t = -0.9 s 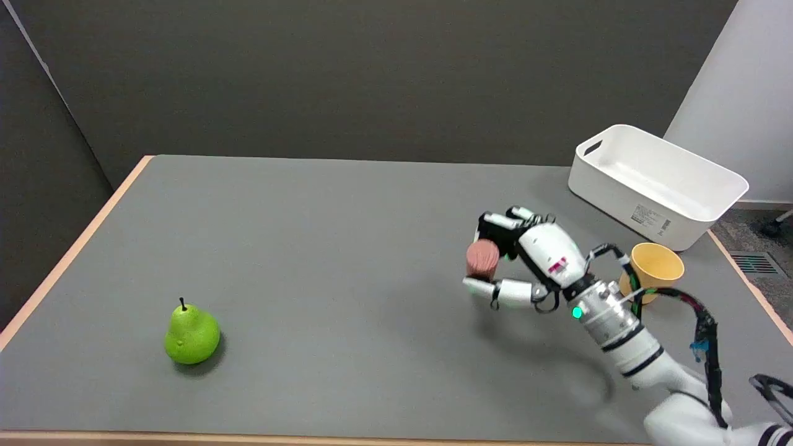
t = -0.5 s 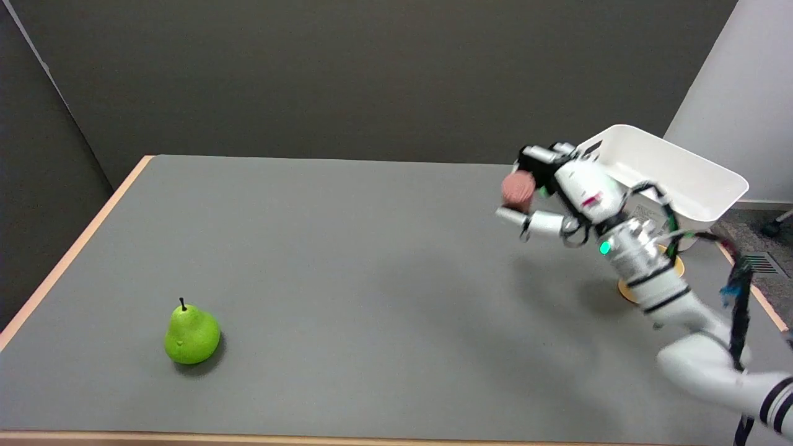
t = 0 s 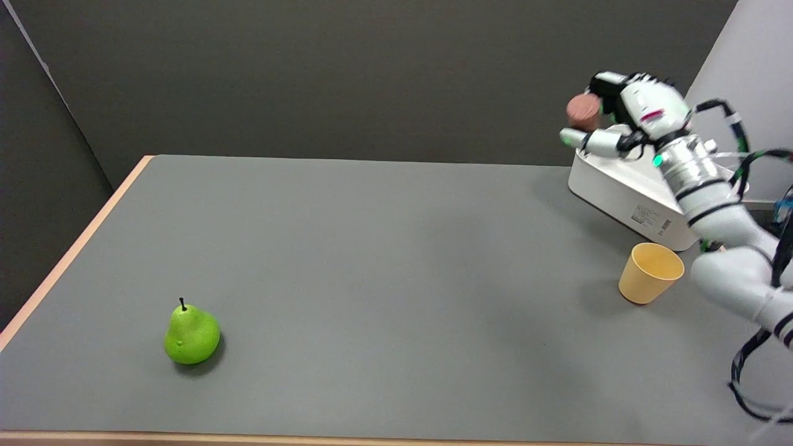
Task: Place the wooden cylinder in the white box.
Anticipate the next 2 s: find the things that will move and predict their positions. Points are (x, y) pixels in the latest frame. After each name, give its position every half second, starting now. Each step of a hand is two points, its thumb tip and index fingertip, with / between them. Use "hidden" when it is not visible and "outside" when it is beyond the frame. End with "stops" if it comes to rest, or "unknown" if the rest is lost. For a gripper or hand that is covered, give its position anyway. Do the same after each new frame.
wooden cylinder: (584, 120) (631, 118) (646, 171) (639, 191) (639, 192)
five-fingered robot hand: (563, 135)/(587, 95) (611, 127)/(638, 95) (626, 177)/(652, 152) (633, 198)/(648, 176) (615, 187)/(633, 151)

